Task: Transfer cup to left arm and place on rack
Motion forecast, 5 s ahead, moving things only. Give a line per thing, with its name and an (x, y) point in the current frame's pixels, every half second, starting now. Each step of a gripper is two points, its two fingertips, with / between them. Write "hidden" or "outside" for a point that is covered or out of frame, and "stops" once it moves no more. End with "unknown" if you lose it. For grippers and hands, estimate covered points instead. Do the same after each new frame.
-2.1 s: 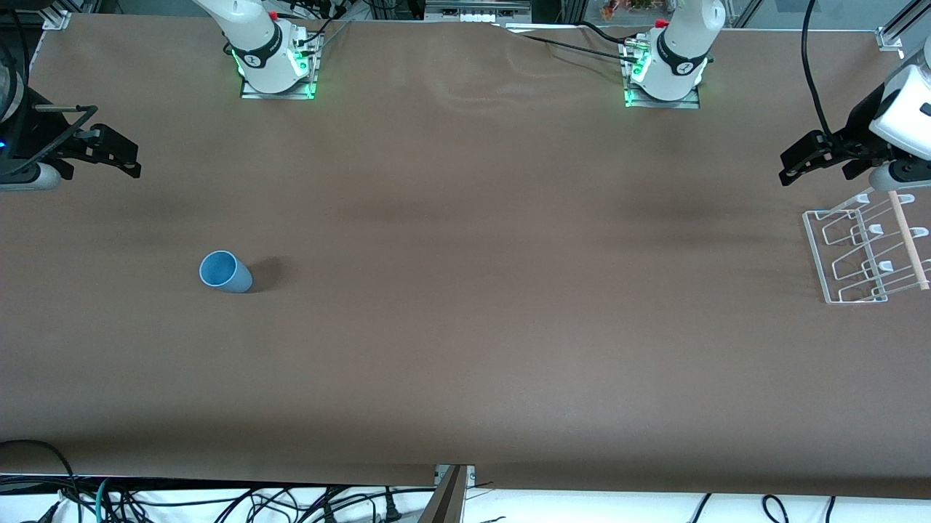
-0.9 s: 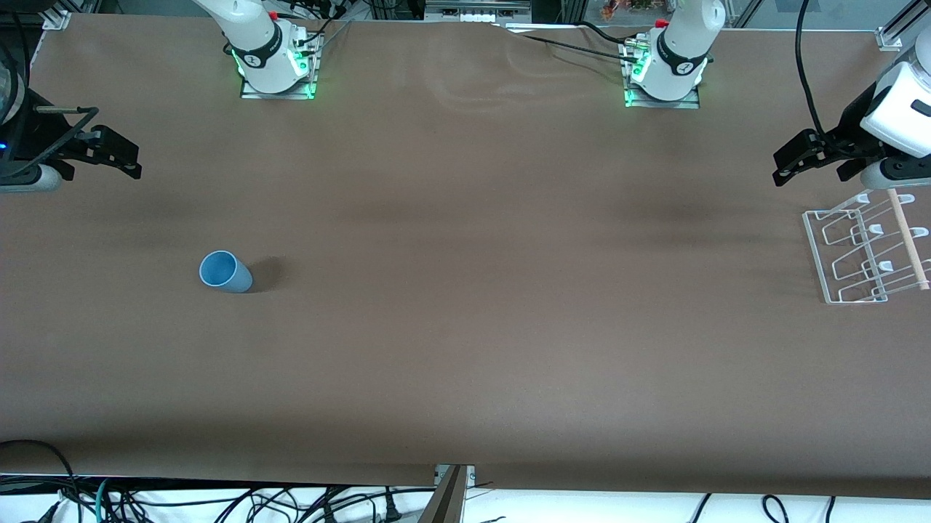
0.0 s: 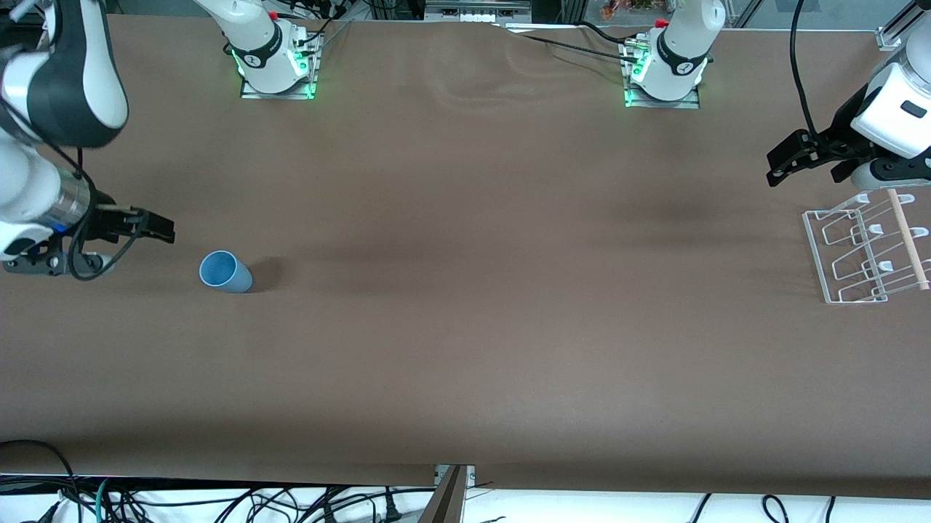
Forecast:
blue plastic cup: (225, 272) (225, 272) (225, 272) (225, 272) (225, 271) (221, 270) (229, 272) (286, 271) (368, 255) (437, 250) (499, 245)
robot's left gripper: (771, 180)/(830, 176) (770, 182)/(829, 178) (774, 185)/(833, 180) (774, 186)/(834, 181) (774, 187)/(833, 182) (774, 187)/(833, 183) (774, 187)/(833, 183) (774, 187)/(833, 183) (774, 191)/(832, 187) (708, 215)/(762, 216) (667, 197)/(723, 208)
robot's right gripper: (118, 237)/(169, 237) (137, 255)/(182, 258) (164, 265)/(205, 267) (168, 266)/(208, 268) (172, 269)/(211, 271) (190, 271)/(204, 272) (197, 273)/(201, 273) (268, 272)/(271, 272) (348, 258)/(351, 258) (420, 241)/(423, 241) (477, 247)/(480, 247)

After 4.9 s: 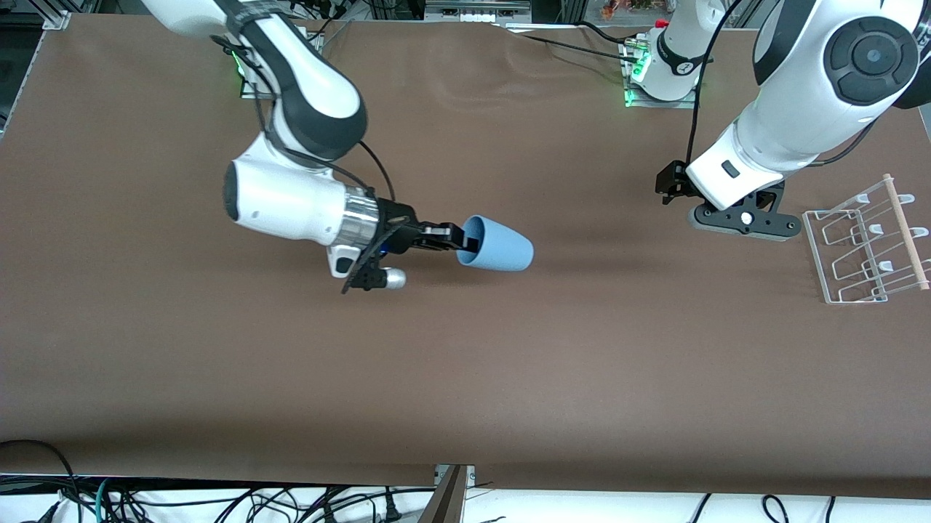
blue plastic cup: (495, 245) (521, 243) (532, 238) (537, 234) (537, 234) (537, 234) (537, 234) (536, 232) (575, 237) hidden hidden
robot's left gripper: (666, 198)/(722, 206) (653, 207)/(698, 242) (633, 215)/(652, 263) (611, 231)/(617, 278) (574, 216)/(581, 263) (557, 213)/(567, 260) (547, 224)/(556, 263) (546, 228)/(554, 263) (568, 229)/(578, 264) (689, 235)/(708, 269) (823, 215)/(851, 245)
robot's right gripper: (471, 247)/(474, 247) (497, 247)/(500, 247) (512, 237)/(515, 237) (513, 236)/(516, 236) (513, 236)/(516, 236) (513, 236)/(516, 235) (514, 234)/(516, 233) (513, 235)/(516, 235) (496, 239)/(521, 237) (450, 257)/(479, 257) (391, 283)/(433, 273)

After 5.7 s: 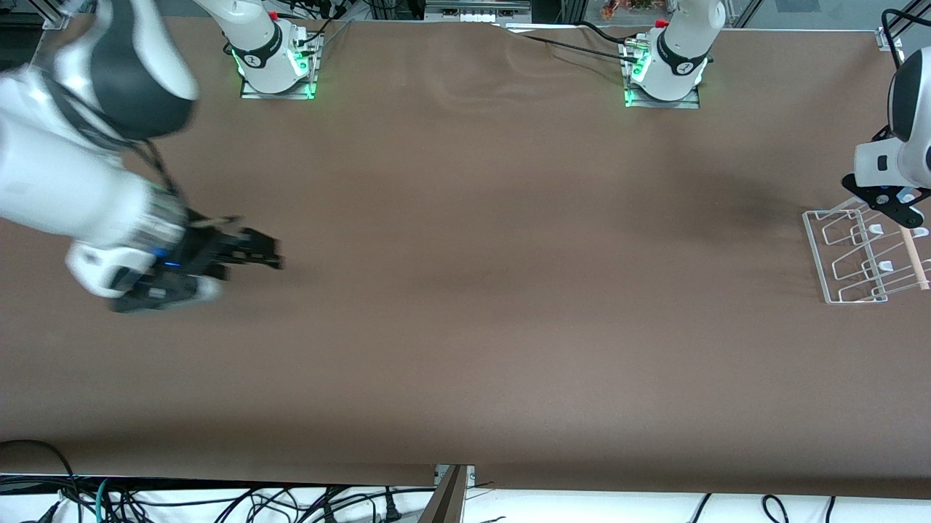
robot's left gripper: (893, 148)/(930, 169) (917, 148)/outside (918, 151)/outside (917, 159)/outside (909, 164)/outside (909, 166)/(930, 193) (910, 163)/outside (913, 161)/outside (908, 165)/(929, 192) (901, 165)/(925, 196) (908, 153)/outside
robot's right gripper: (224, 273)/(274, 263) (131, 226)/(191, 224) (72, 182)/(136, 183) (69, 175)/(133, 175) (58, 176)/(122, 174) stops

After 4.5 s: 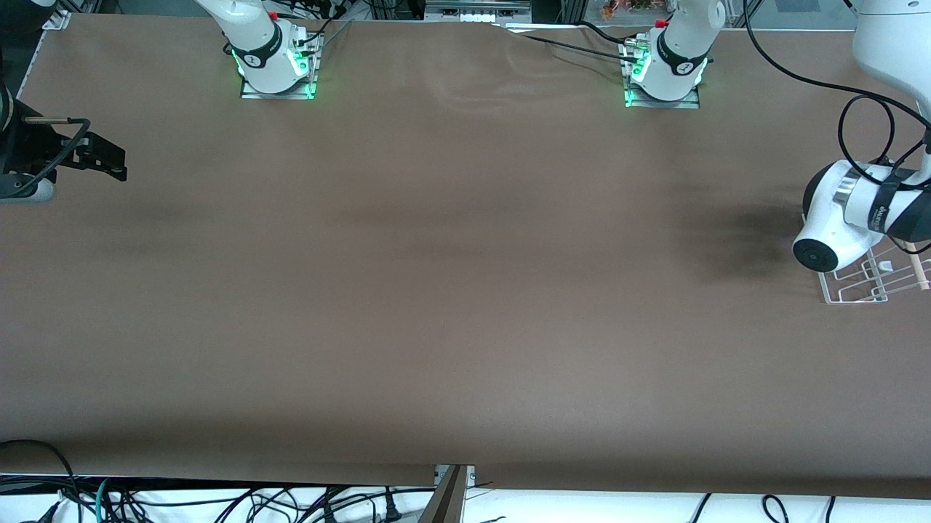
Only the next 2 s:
robot's left gripper: (901, 164)/(927, 197) (905, 152)/outside (891, 155)/outside (811, 147)/(879, 157) (784, 161)/(841, 157)

